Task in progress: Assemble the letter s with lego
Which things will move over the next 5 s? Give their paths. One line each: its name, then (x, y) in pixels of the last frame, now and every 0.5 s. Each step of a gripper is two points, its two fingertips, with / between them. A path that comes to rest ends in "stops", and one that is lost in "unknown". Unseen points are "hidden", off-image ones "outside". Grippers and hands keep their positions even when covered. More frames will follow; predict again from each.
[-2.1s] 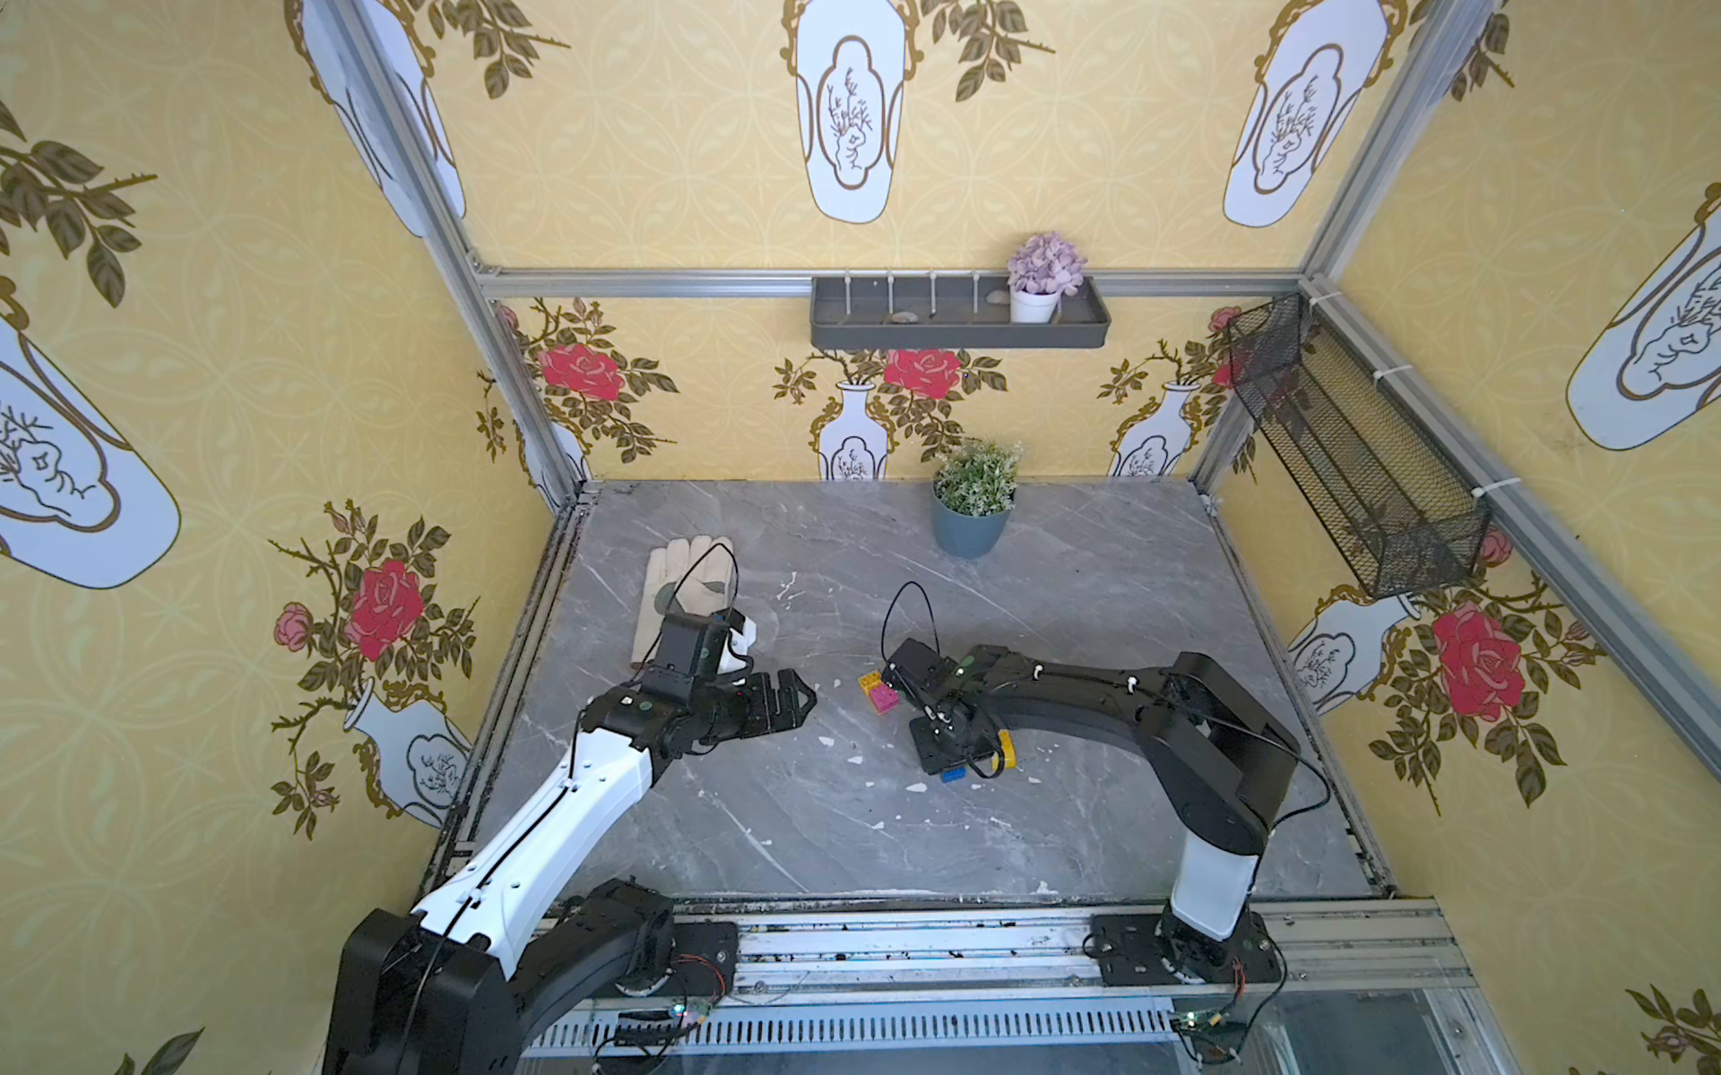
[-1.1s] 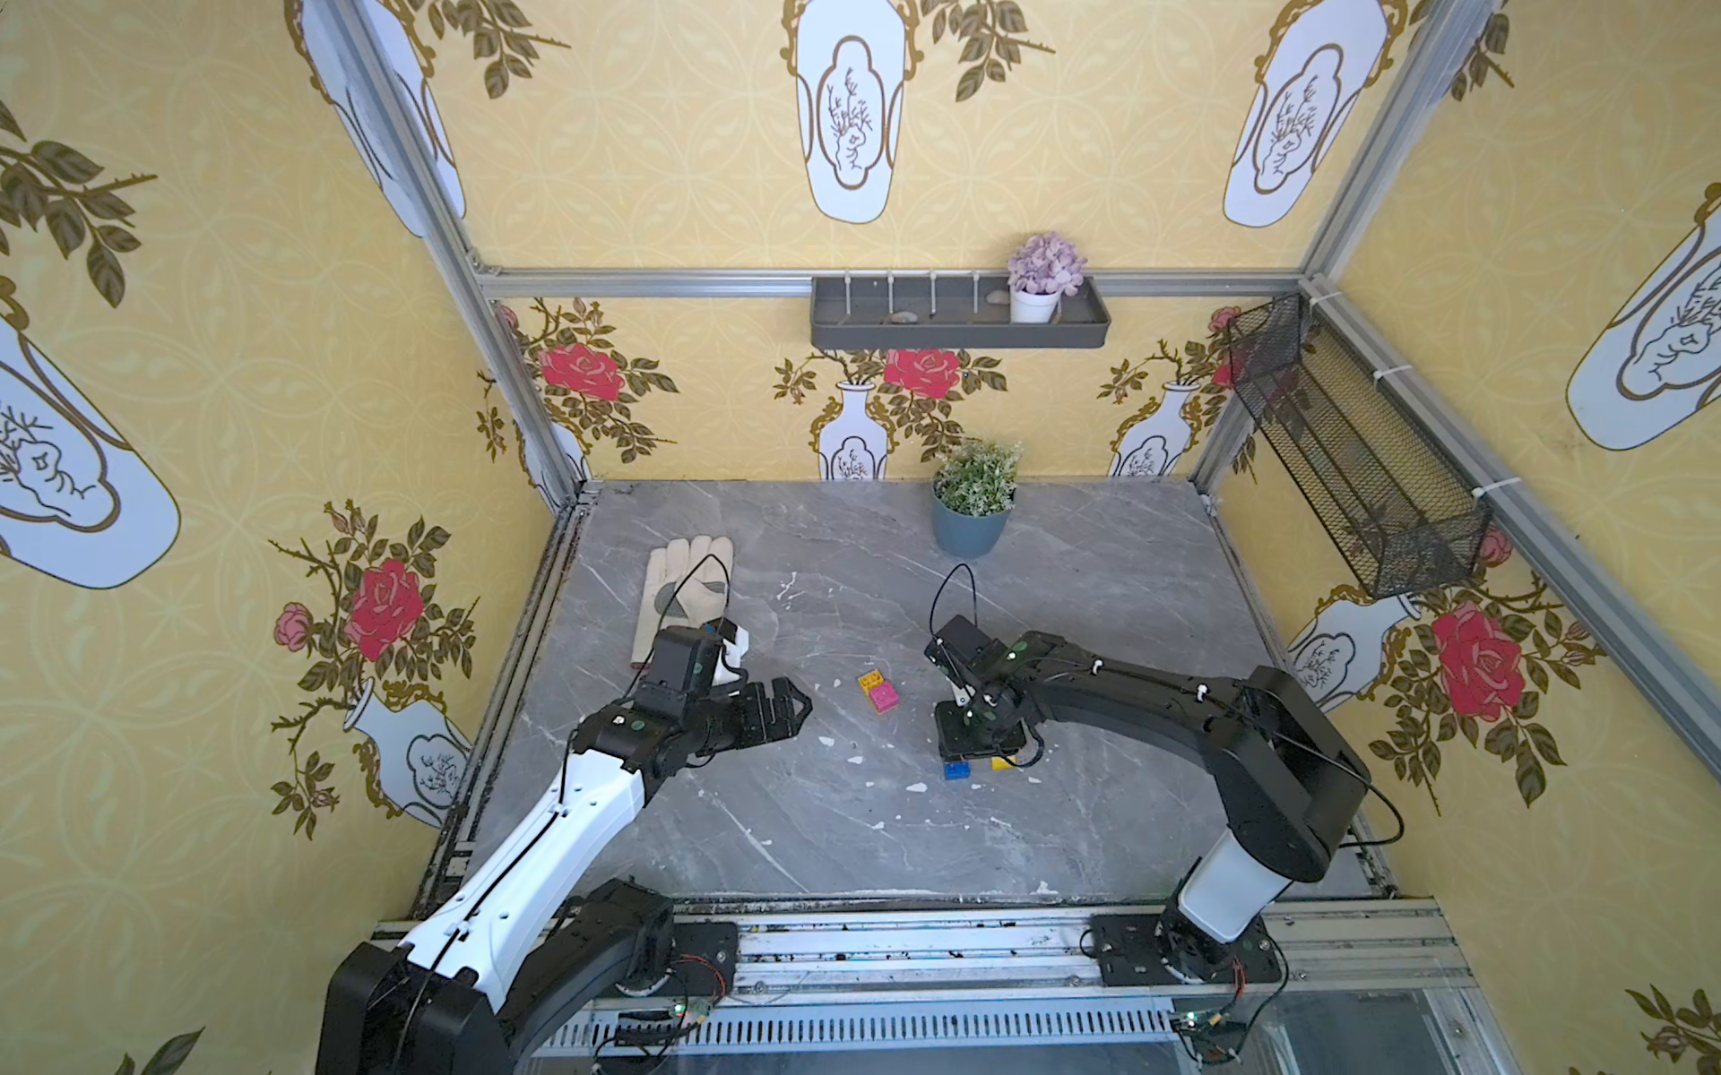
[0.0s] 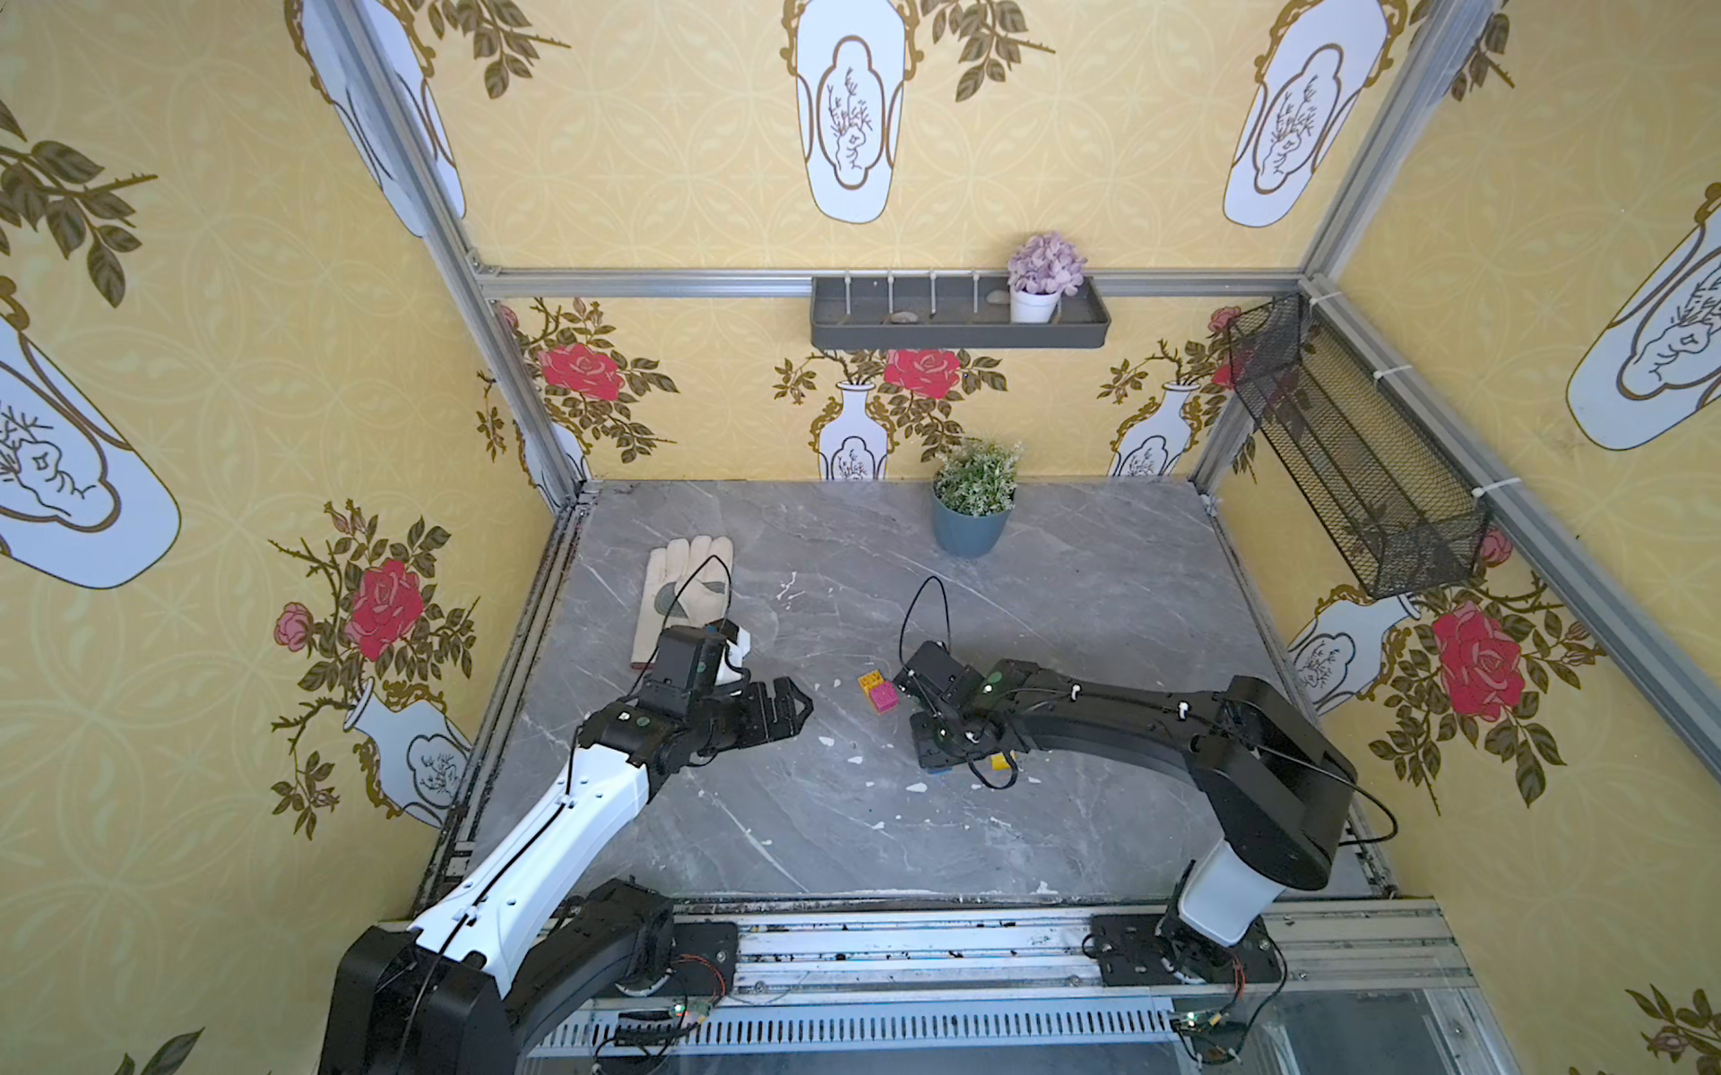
robot's right gripper: (932, 754)/(953, 750) (926, 751)/(960, 740) (930, 770)/(965, 760) (928, 760)/(957, 752) (931, 755)/(951, 749) (893, 674)/(912, 668) (881, 680)/(898, 670) (878, 686)/(894, 676) (871, 687)/(888, 677) stops

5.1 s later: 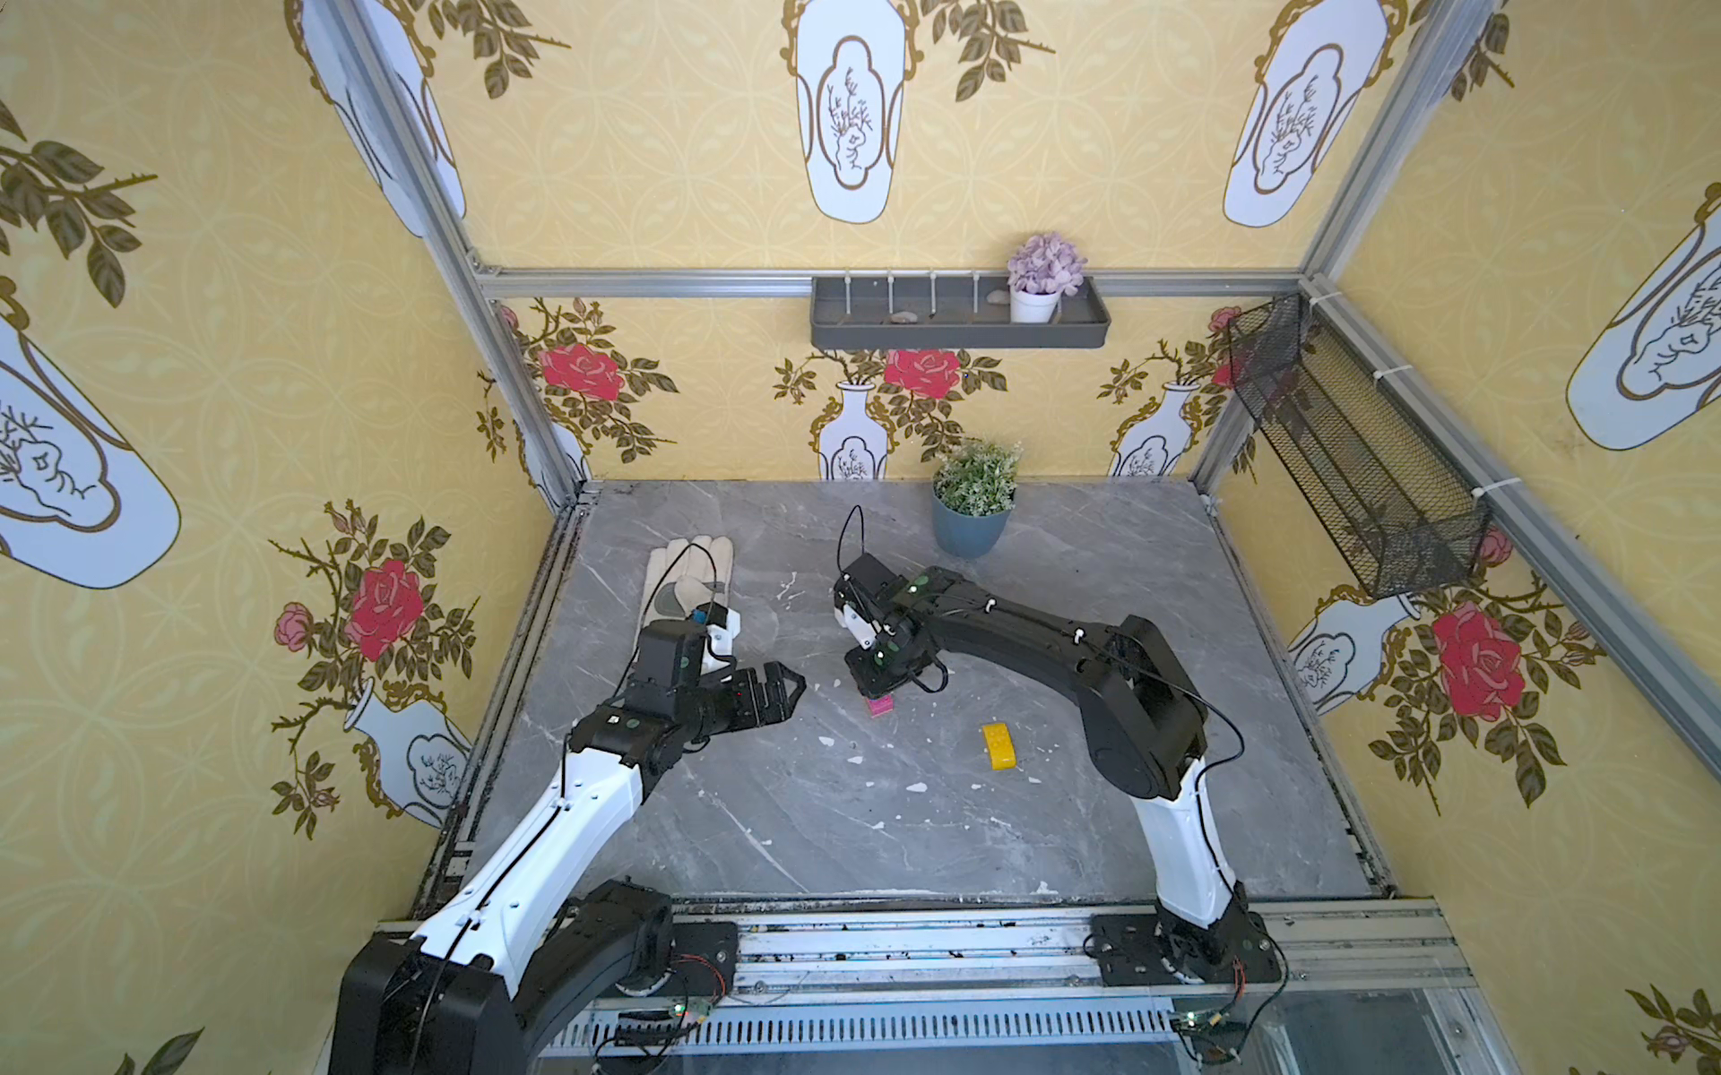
yellow lego brick: (1000, 747) (1000, 747) (1000, 747) (1000, 747) (1000, 747) (1000, 747) (1000, 747) (996, 744) (987, 739) hidden (831, 769)
robot's left gripper: (745, 695)/(803, 683) (746, 696)/(803, 684) (746, 697)/(804, 685) (746, 699)/(804, 686) (746, 699)/(804, 686) (750, 694)/(807, 684) (768, 697)/(827, 693) (762, 695)/(822, 692) (760, 692)/(820, 689) (722, 674)/(788, 665) (665, 666)/(739, 648)
robot's right gripper: (864, 691)/(882, 681) (861, 691)/(879, 680) (861, 697)/(880, 685) (859, 694)/(877, 683) (866, 714)/(898, 695) (914, 685)/(968, 672) (971, 764)/(1026, 764) (971, 758)/(1011, 754) (973, 744)/(994, 741) (869, 793)/(887, 779) (825, 789)/(848, 760)

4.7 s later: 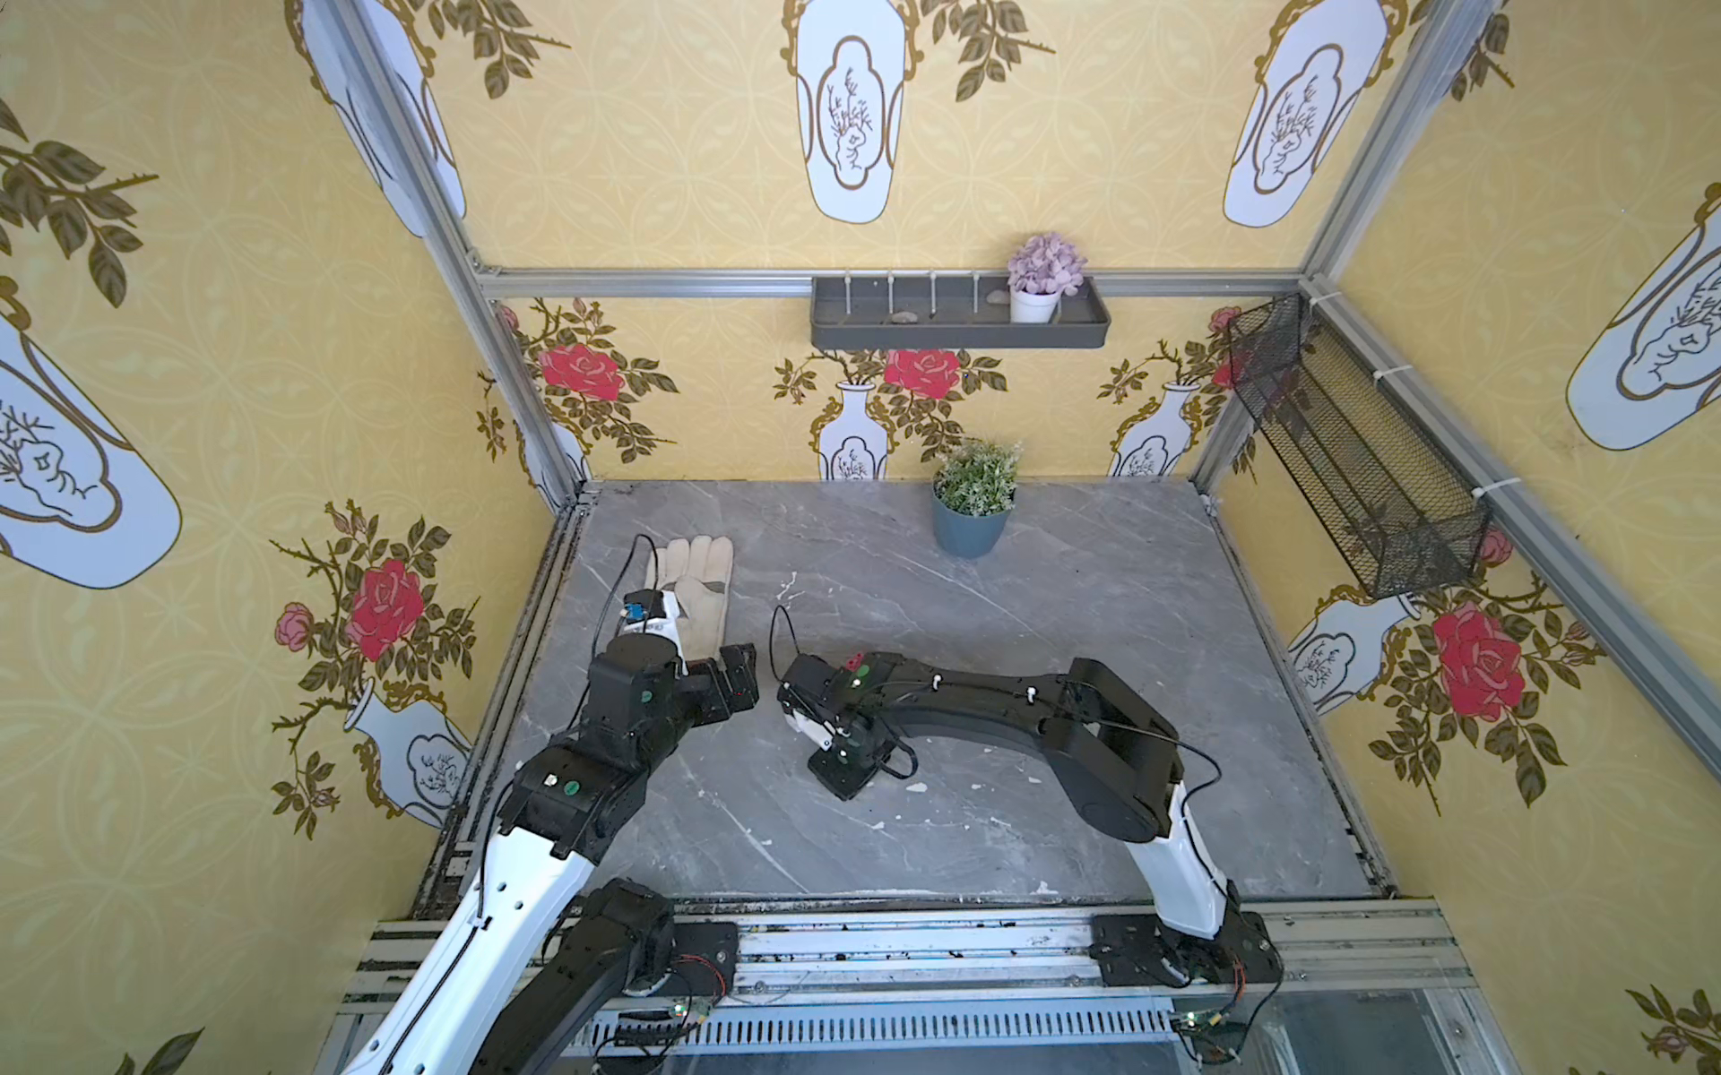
yellow lego brick: hidden (831, 769) (831, 769) (831, 769) (831, 772) (832, 776) (833, 779) (831, 771) (817, 685) stops
robot's left gripper: (679, 666)/(751, 649) (693, 658)/(765, 651) (815, 690)/(848, 762) (821, 736)/(813, 801) (841, 737)/(830, 788) (840, 755)/(831, 799) (833, 768)/(827, 799) (830, 761)/(828, 782) (811, 668)/(822, 690) (795, 671)/(808, 693) (796, 675)/(809, 695)
robot's right gripper: (836, 788)/(851, 772) (842, 758)/(873, 729) (958, 676)/(1005, 670) (940, 664)/(986, 655) (948, 659)/(993, 653) (950, 661)/(996, 655) (946, 659)/(990, 654) (944, 676)/(986, 661) (870, 718)/(907, 686) (857, 708)/(888, 681) (866, 716)/(878, 702)

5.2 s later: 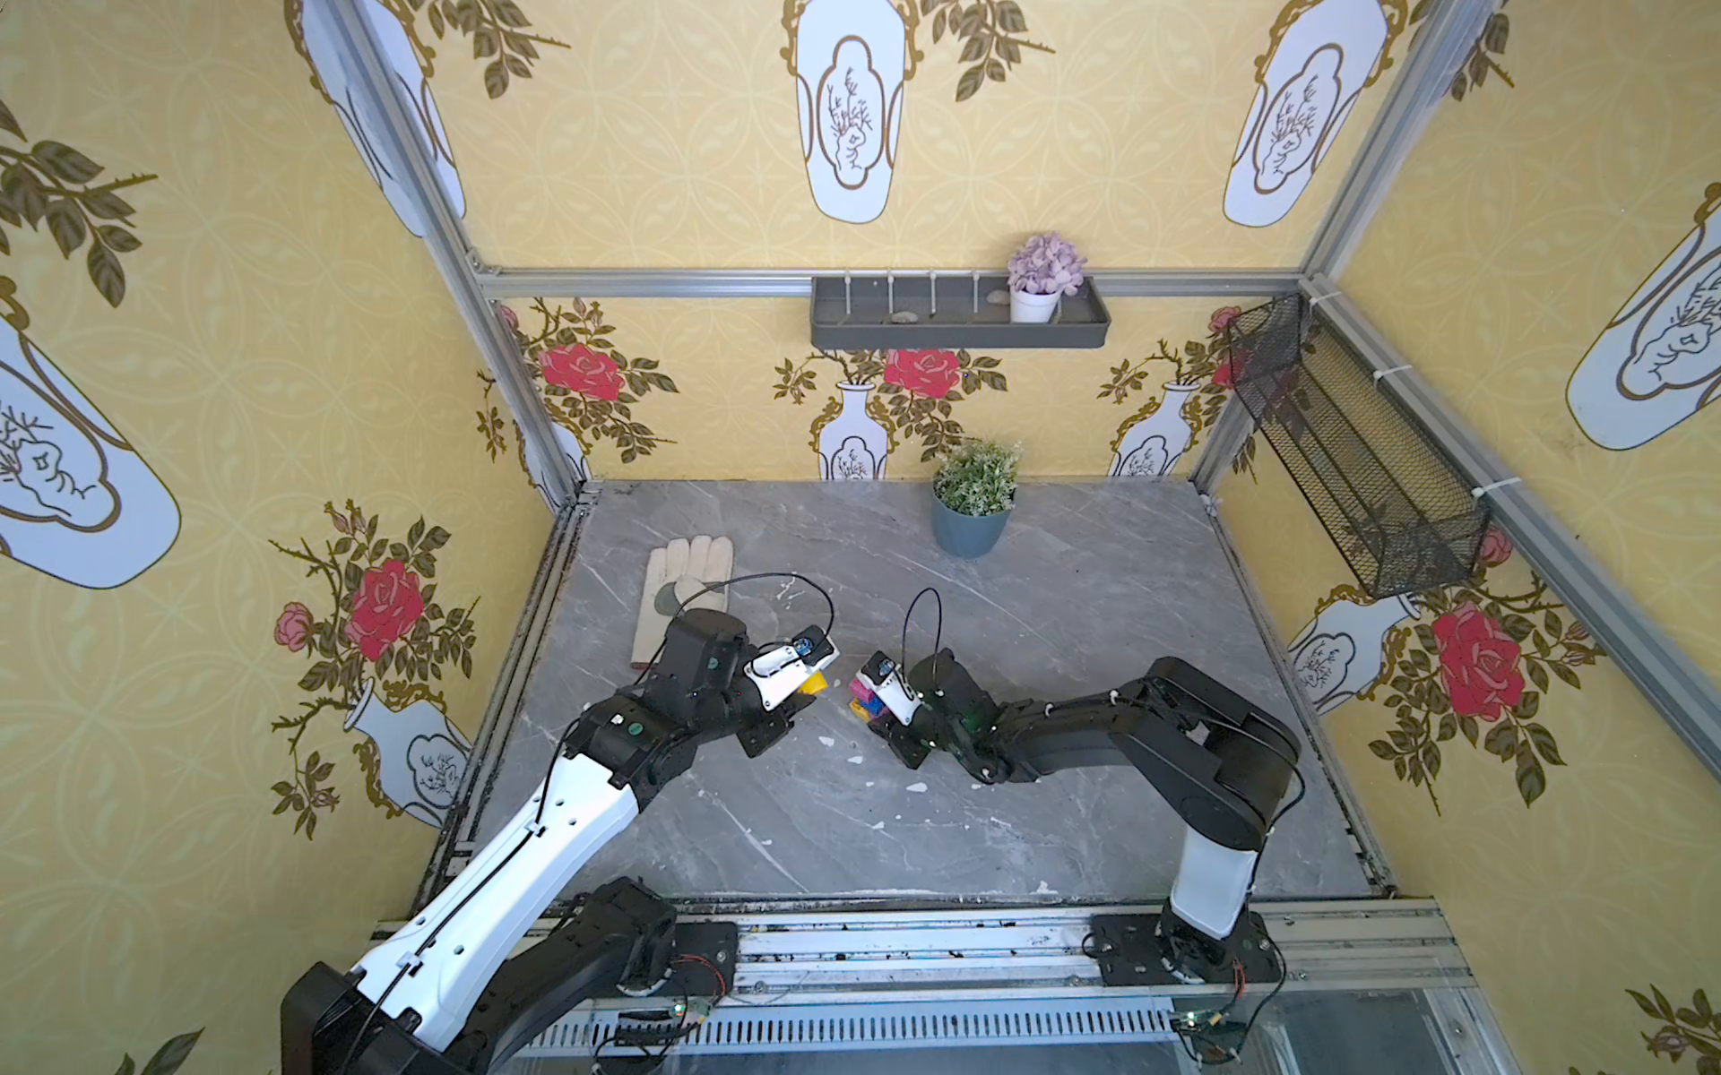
pink lego brick: (863, 685) (874, 736) (873, 735) (872, 734) (871, 734) (869, 736) hidden hidden hidden hidden hidden
blue lego brick: (874, 701) (885, 752) stops
pink and orange lego piece: (871, 715) (879, 763) stops
yellow lego brick: (807, 688) (828, 723) (832, 723) (837, 723) (839, 723) (834, 720) (844, 739) (866, 723) stops
robot's left gripper: (799, 676)/(811, 698) (825, 713)/(832, 737) (826, 713)/(831, 738) (832, 703)/(835, 728) (840, 703)/(841, 728) (836, 707)/(838, 732) (844, 723)/(841, 747) (869, 709)/(865, 732) (869, 712)/(865, 736) (870, 710)/(866, 734) (854, 704)/(852, 728)
robot's right gripper: (871, 727)/(884, 711) (877, 791)/(896, 745) (934, 669)/(985, 645) (926, 728)/(970, 759) (886, 741)/(920, 775) (882, 742)/(907, 767) (887, 725)/(914, 745) (887, 730)/(913, 744) (889, 739)/(911, 754) stops

